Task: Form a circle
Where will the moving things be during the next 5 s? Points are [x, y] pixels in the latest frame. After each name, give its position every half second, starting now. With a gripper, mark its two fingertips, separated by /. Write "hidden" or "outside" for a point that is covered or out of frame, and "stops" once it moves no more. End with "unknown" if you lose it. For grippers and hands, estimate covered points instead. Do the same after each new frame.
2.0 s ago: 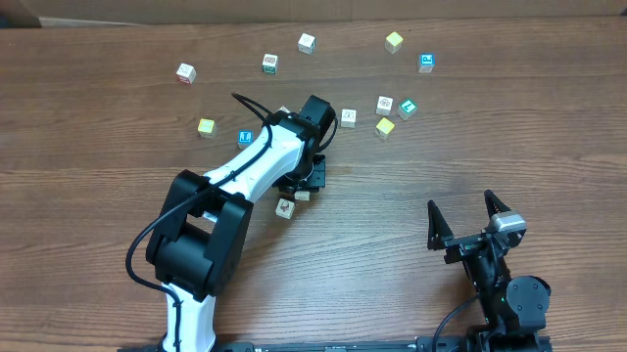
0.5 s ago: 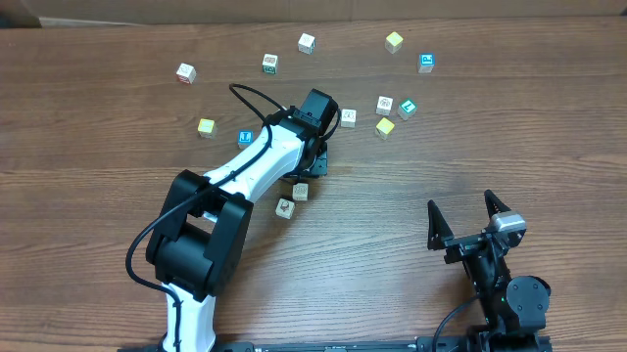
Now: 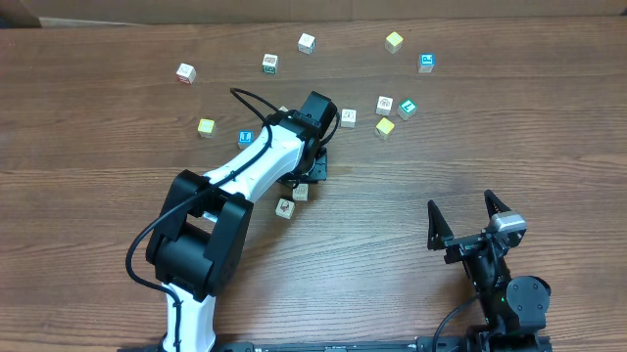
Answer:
robot's left gripper: [299, 177]/[308, 176] [297, 180]/[308, 179] [300, 175]/[311, 175] [304, 176]/[312, 177] [303, 180]/[311, 181] [303, 180]/[312, 180] [300, 127]/[314, 127] [249, 79]/[275, 76] [210, 106]/[238, 100] [175, 116]/[206, 106] [128, 130]/[170, 110]

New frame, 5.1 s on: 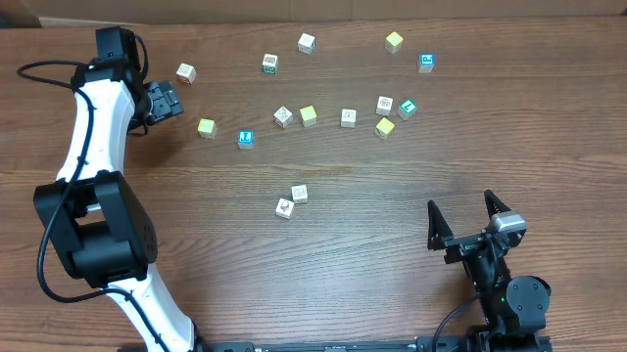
robot's right gripper: [434, 203]/[484, 191] [437, 200]/[488, 188] [436, 202]/[485, 187] [457, 106]/[513, 103] [434, 34]/[485, 45] [426, 66]/[435, 69] [381, 94]/[425, 105] [381, 104]/[419, 115] [399, 99]/[402, 100] [396, 94]/[420, 102] [404, 98]/[424, 108]

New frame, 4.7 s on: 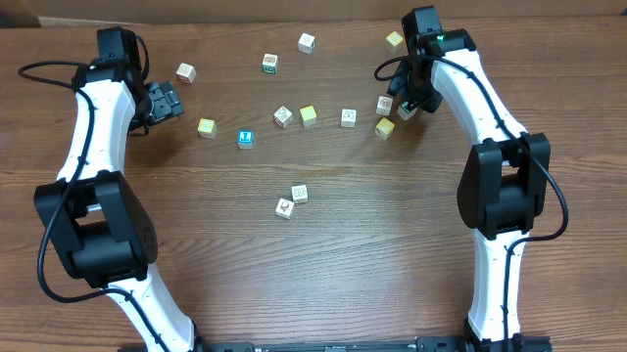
green letter L block: [408, 109] [408, 109] [408, 109] [408, 109] [408, 111] [411, 110] [415, 108] [419, 105] [400, 116] [364, 181] [328, 222]
robot's right gripper: [400, 93]/[422, 103] [407, 99]/[426, 109] [397, 94]/[416, 102] [402, 98]/[422, 107] [407, 103]/[423, 111] [408, 104]/[420, 111] [410, 113]/[418, 117] [419, 101]/[427, 105] [393, 107]/[402, 110] [369, 175]/[379, 176] [319, 225]/[329, 224]

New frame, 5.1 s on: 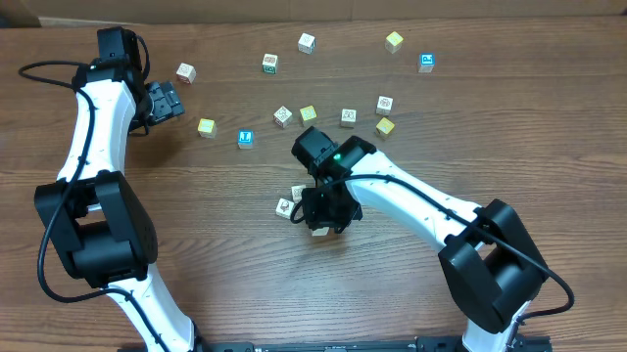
green letter L block: [320, 228] [315, 227] [316, 232] [316, 232] [317, 232] [317, 232] hidden hidden hidden [307, 226] [307, 226]
robot's right gripper: [316, 227]/[325, 226] [312, 226]/[321, 226] [311, 231]/[323, 232] [307, 237]/[326, 238] [312, 242]/[324, 243] [309, 242]/[326, 242] [302, 239]/[316, 239] [297, 238]/[311, 237] [293, 242]/[318, 239] [297, 235]/[315, 235] [298, 229]/[314, 230]

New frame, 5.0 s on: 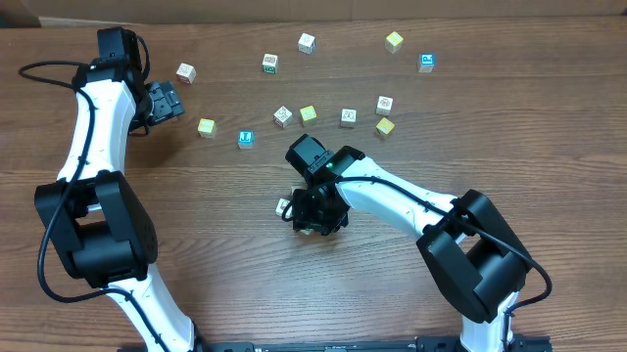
robot's right gripper: [298, 229]/[314, 230] [300, 231]/[315, 232] [301, 237]/[314, 234] [297, 235]/[317, 233] [304, 214]/[335, 215] [300, 215]/[327, 217] [298, 228]/[322, 230] [302, 230]/[316, 231] [297, 230]/[316, 231] [303, 231]/[314, 232] [308, 227]/[318, 227]

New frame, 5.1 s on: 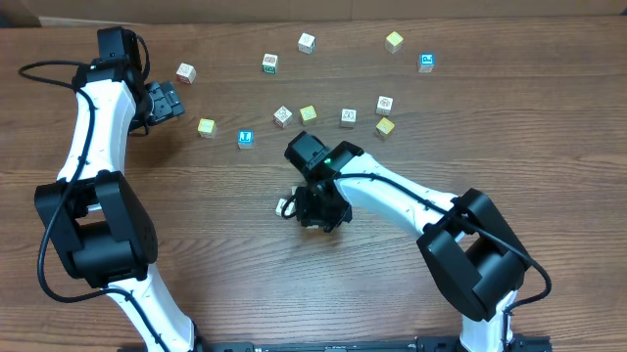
robot's right gripper: [308, 224]/[318, 224] [306, 225]/[316, 225] [303, 228]/[313, 227] [301, 231]/[310, 229] [297, 230]/[311, 227] [298, 230]/[311, 228] [297, 230]/[309, 228] [298, 225]/[310, 223] [298, 225]/[312, 222] [299, 201]/[306, 200] [301, 224]/[301, 224]

